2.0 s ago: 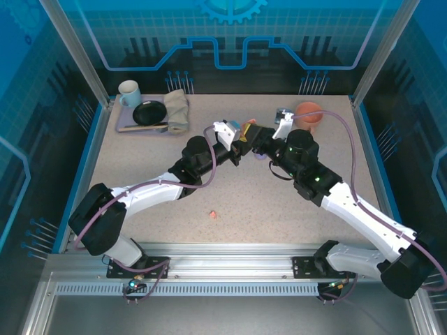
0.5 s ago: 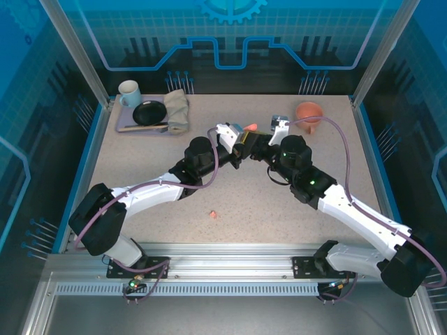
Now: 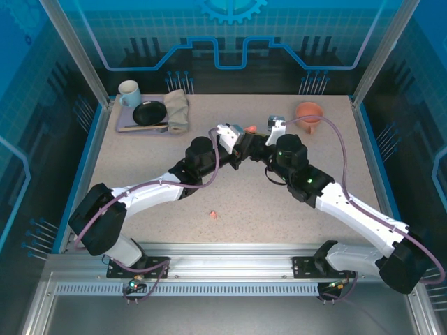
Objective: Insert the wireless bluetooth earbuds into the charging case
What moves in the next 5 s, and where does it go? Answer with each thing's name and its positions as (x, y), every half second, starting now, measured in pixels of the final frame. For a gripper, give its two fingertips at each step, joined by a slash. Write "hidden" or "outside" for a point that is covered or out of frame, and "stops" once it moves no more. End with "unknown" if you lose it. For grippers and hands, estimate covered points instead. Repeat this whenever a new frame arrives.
pink charging case: (249, 132) (249, 130) (238, 127) (205, 123) (182, 120) (181, 123) (179, 124) (178, 125) (188, 129) (205, 135) (222, 142)
pink earbud: hidden hidden (235, 131) (203, 127) (181, 125) (179, 128) (178, 129) (176, 130) (186, 133) (202, 139) (219, 145)
robot's left gripper: (250, 137)/(253, 141) (249, 135)/(253, 139) (238, 130)/(242, 134) (197, 125)/(202, 128) (184, 124)/(189, 126) (182, 126)/(186, 128) (180, 128)/(185, 130) (179, 129)/(184, 130) (179, 128)/(183, 130) (189, 133)/(193, 136) (223, 150)/(225, 153)
robot's right gripper: (243, 134)/(250, 135) (244, 128)/(254, 131) (259, 137)/(271, 143) (228, 198)/(243, 197) (207, 216)/(219, 208) (208, 216)/(218, 209) (209, 214)/(218, 209) (210, 215)/(217, 211) (213, 214)/(219, 212) (233, 180)/(240, 179) (247, 130)/(254, 129)

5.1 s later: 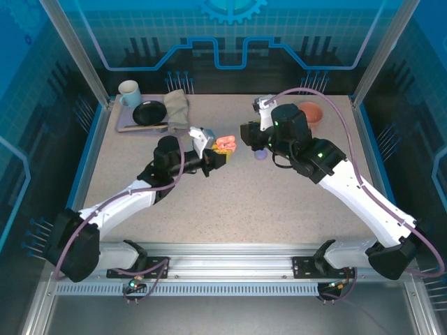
pink charging case: (226, 143) (231, 135) (231, 134) (232, 133) (232, 133) (233, 132) (234, 133) (236, 136) (241, 139) (240, 137) (237, 143)
pink earbud: (222, 147) (227, 138) (228, 136) (228, 136) (228, 136) (229, 135) (230, 136) (232, 138) hidden hidden hidden
robot's left gripper: (228, 148)/(231, 151) (236, 140)/(238, 144) (236, 138)/(238, 142) (236, 138)/(238, 142) (236, 138)/(238, 142) (237, 137)/(239, 141) (238, 138)/(240, 141) (239, 139)/(241, 143) (242, 142)/(244, 146) (239, 135)/(242, 137) (237, 157)/(240, 156)
robot's right gripper: (243, 127)/(250, 125) (238, 127)/(244, 124) (238, 126)/(244, 123) (238, 128)/(243, 126) (237, 131)/(241, 128) (234, 133)/(242, 128) (237, 128)/(249, 122) (240, 104)/(255, 101) (236, 123)/(245, 123) (256, 146)/(269, 146) (277, 163)/(291, 168)

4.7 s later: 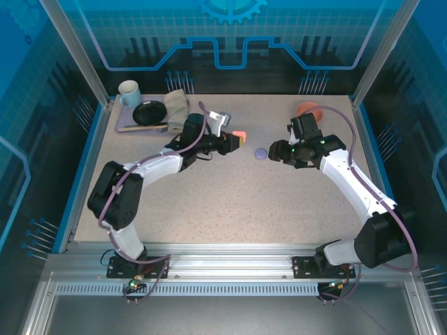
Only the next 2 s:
pink charging case: (239, 136) (235, 147) (232, 158) (230, 163) (230, 163)
robot's left gripper: (239, 139)/(241, 140) (234, 163)/(237, 162) (212, 162)/(230, 156) (168, 146)/(192, 149) (148, 161)/(171, 162)
robot's right gripper: (272, 154)/(286, 158) (281, 165)/(295, 170) (284, 158)/(308, 167) (298, 164)/(323, 169) (299, 165)/(324, 166)

